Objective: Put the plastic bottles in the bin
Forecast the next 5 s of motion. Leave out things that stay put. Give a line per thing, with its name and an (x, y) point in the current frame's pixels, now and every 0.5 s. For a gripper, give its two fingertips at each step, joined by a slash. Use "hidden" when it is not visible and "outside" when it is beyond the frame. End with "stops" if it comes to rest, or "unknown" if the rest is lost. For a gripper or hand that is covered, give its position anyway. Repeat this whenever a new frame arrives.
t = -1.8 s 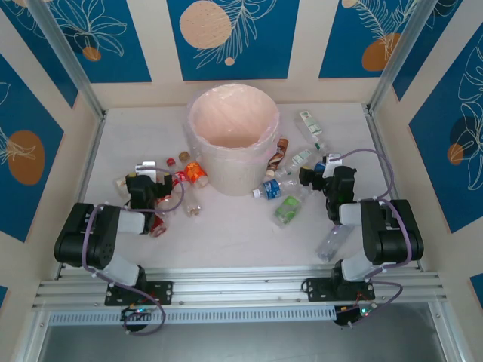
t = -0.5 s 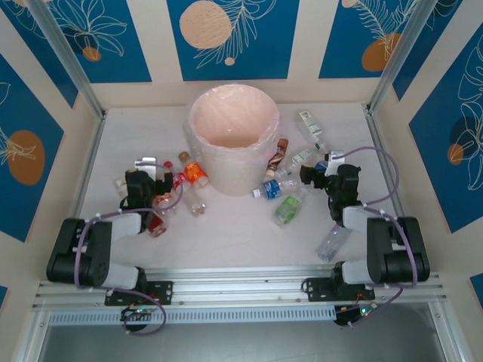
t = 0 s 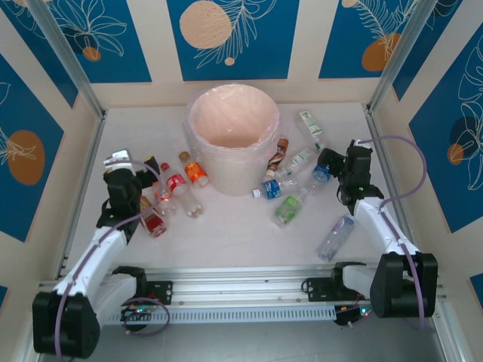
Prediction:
clear bottle with white cap: (336, 238) (336, 238) (336, 238) (329, 230) (320, 193) (312, 156) (283, 114) (249, 84) hidden hidden hidden
robot's left gripper: (119, 167)/(147, 159) (115, 180)/(140, 165) (115, 184)/(138, 167) (115, 186)/(138, 169) (115, 188)/(136, 170) (123, 187)/(142, 169) (134, 173)/(154, 157) (133, 179)/(154, 162) (130, 186)/(150, 168) (124, 192)/(145, 173) (120, 214)/(139, 192)
robot's right gripper: (328, 153)/(353, 165) (332, 186)/(354, 203) (331, 216)/(351, 236) (331, 220)/(340, 232) (338, 208)/(345, 216) (318, 164)/(326, 168) (278, 92)/(286, 90) (227, 81)/(236, 77) (235, 107)/(245, 102) (240, 109)/(254, 102) (247, 110)/(265, 102)

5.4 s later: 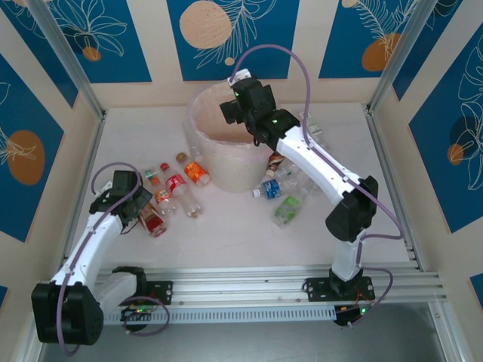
tea bottle with red and gold label: (149, 215) (149, 215) (149, 215) (149, 215) (145, 210) (148, 181) (168, 133) (202, 91) (225, 98) (236, 119) (245, 134)
robot's left gripper: (121, 219)/(140, 197) (125, 216)/(145, 196) (129, 211)/(150, 194) (136, 214)/(151, 202) (132, 205)/(145, 194) (129, 188)/(140, 176) (151, 123)/(164, 114) (201, 69)/(217, 68) (222, 80)/(239, 81) (232, 110)/(248, 107) (236, 110)/(257, 103)
robot's right gripper: (231, 104)/(259, 92) (237, 123)/(265, 108) (281, 131)/(310, 125) (301, 139)/(327, 143) (303, 143)/(328, 149) (303, 142)/(325, 150) (301, 140)/(323, 148) (302, 140)/(323, 148) (303, 141)/(324, 150) (303, 142)/(324, 152) (299, 147)/(321, 158)

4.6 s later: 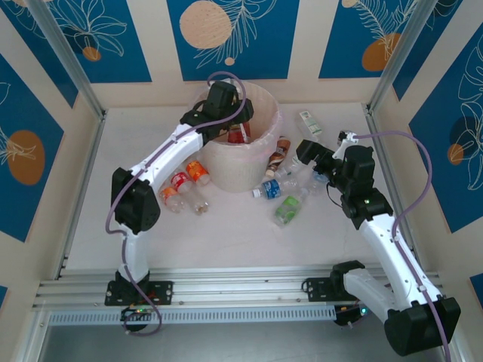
tea bottle with red and gold label: (239, 123) (247, 137) (246, 144) (239, 145) stops
bottle with lime green label: (290, 207) (290, 207) (290, 207) (290, 207) (290, 207) (291, 209) (294, 211) (296, 205) (299, 182) (298, 146) (272, 102)
robot's left gripper: (232, 112)/(248, 108) (236, 111)/(258, 104) (237, 112)/(261, 104) (234, 102)/(257, 99) (189, 119)/(217, 121) (160, 139)/(190, 135) (157, 142)/(186, 135) (155, 143)/(183, 135) (154, 151)/(180, 140) (147, 180)/(170, 166) (147, 189)/(168, 173)
robot's right gripper: (303, 143)/(324, 152) (299, 147)/(321, 158) (302, 150)/(324, 162) (311, 163)/(332, 180) (296, 185)/(314, 200) (282, 204)/(303, 217) (284, 208)/(301, 217) (288, 206)/(301, 212) (292, 187)/(305, 191) (288, 149)/(301, 151) (263, 97)/(277, 97)

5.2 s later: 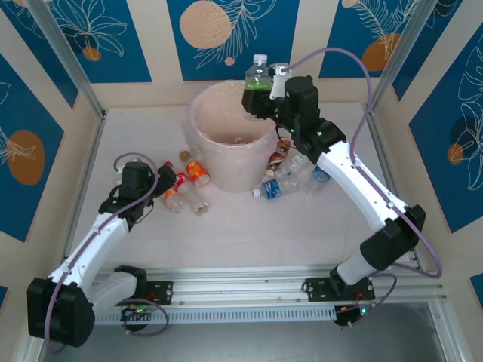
bottle with lime green label: (257, 87) (230, 94) (221, 105) (213, 111) (216, 135) (217, 141) stops
bottle with orange cap: (170, 196) (170, 196) (170, 196) (170, 196) (170, 196) (170, 196) (170, 196) (170, 196) (164, 191) (159, 169) (156, 136)
robot's left gripper: (146, 189)/(168, 173) (146, 191)/(167, 175) (146, 192)/(168, 177) (147, 194)/(169, 179) (147, 195)/(169, 180) (150, 197)/(172, 182) (155, 203)/(174, 189) (162, 203)/(178, 191) (165, 201)/(175, 194) (152, 178)/(163, 171) (158, 139)/(168, 134)
robot's right gripper: (245, 92)/(258, 91) (220, 99)/(233, 98) (209, 111)/(224, 112) (203, 112)/(220, 114) (201, 110)/(219, 113) (214, 109)/(233, 108) (263, 116)/(292, 113) (287, 122)/(314, 123) (287, 122)/(313, 124) (288, 122)/(313, 125) (293, 123)/(318, 130)

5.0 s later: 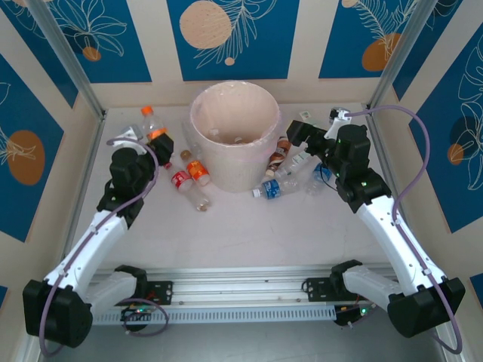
bottle with orange cap: (156, 136) (197, 85) (230, 98) (238, 109) (242, 125) (244, 140) stops
water bottle with blue label: (320, 176) (320, 176) (320, 176) (320, 176) (320, 176) (320, 176) (320, 176) (320, 176) (320, 176) (321, 173) (319, 150)
robot's left gripper: (158, 140)/(167, 135) (196, 89)/(207, 89) (227, 102)/(238, 104) (233, 113)/(247, 117) (232, 119)/(251, 126) (224, 114)/(247, 124) (210, 112)/(234, 122) (168, 135)/(196, 134) (145, 153)/(171, 143) (144, 155)/(168, 143) (146, 158)/(169, 145)
robot's right gripper: (293, 123)/(318, 130) (294, 124)/(317, 132) (296, 128)/(320, 136) (297, 128)/(321, 137) (299, 129)/(323, 138) (300, 131)/(324, 141) (310, 145)/(333, 159) (317, 162)/(339, 173) (314, 170)/(331, 179) (316, 172)/(330, 179) (316, 147)/(330, 153)

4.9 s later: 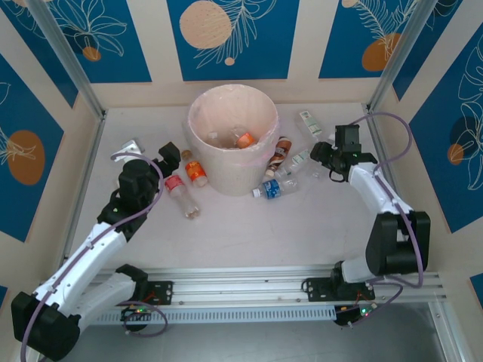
water bottle with blue label: (321, 159) (310, 115) (254, 93) (232, 120) hidden hidden hidden hidden hidden hidden hidden
clear bottle with green neck band: (134, 181) (134, 181) (134, 181) (134, 181) (134, 181) (134, 181) (134, 181) (134, 181) (133, 178) (132, 174) (132, 163)
robot's left gripper: (145, 158)/(169, 144) (146, 158)/(169, 145) (146, 161)/(168, 147) (143, 174)/(163, 158) (143, 174)/(162, 158) (145, 177)/(164, 160) (147, 181)/(168, 164) (130, 194)/(142, 170) (123, 194)/(125, 169) (126, 192)/(127, 176) (118, 161)/(121, 148)
robot's right gripper: (317, 153)/(331, 160) (302, 113)/(317, 116) (246, 95)/(260, 87) (226, 124)/(234, 113) (221, 136)/(231, 118) (233, 129)/(251, 109) (291, 117)/(321, 117) (308, 121)/(335, 129) (313, 127)/(341, 135) (314, 129)/(341, 138) (314, 131)/(341, 139)

